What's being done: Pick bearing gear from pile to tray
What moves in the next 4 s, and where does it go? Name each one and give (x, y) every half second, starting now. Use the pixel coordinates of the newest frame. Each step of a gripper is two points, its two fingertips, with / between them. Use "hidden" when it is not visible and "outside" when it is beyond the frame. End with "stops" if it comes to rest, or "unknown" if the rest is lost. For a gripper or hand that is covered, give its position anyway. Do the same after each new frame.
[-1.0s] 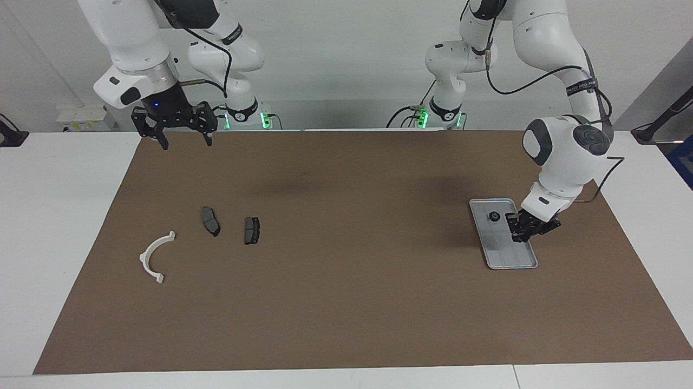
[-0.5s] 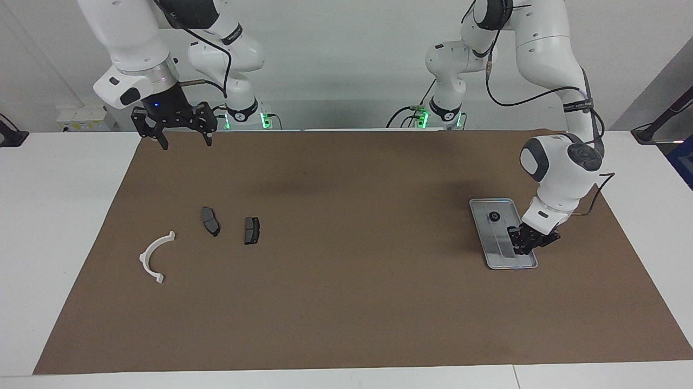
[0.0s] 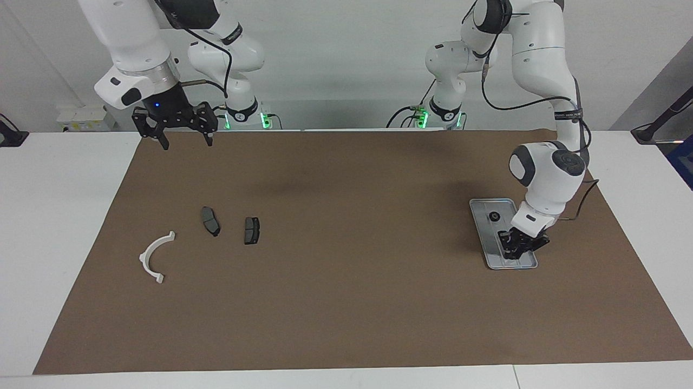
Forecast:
robot's left gripper: (510, 257)/(518, 258) (511, 258)/(518, 258) (511, 258)/(518, 258) (504, 257)/(525, 257) (499, 255)/(529, 256) (512, 241)/(544, 242) (519, 194)/(556, 195) (503, 140)/(538, 139) (505, 144)/(541, 143)

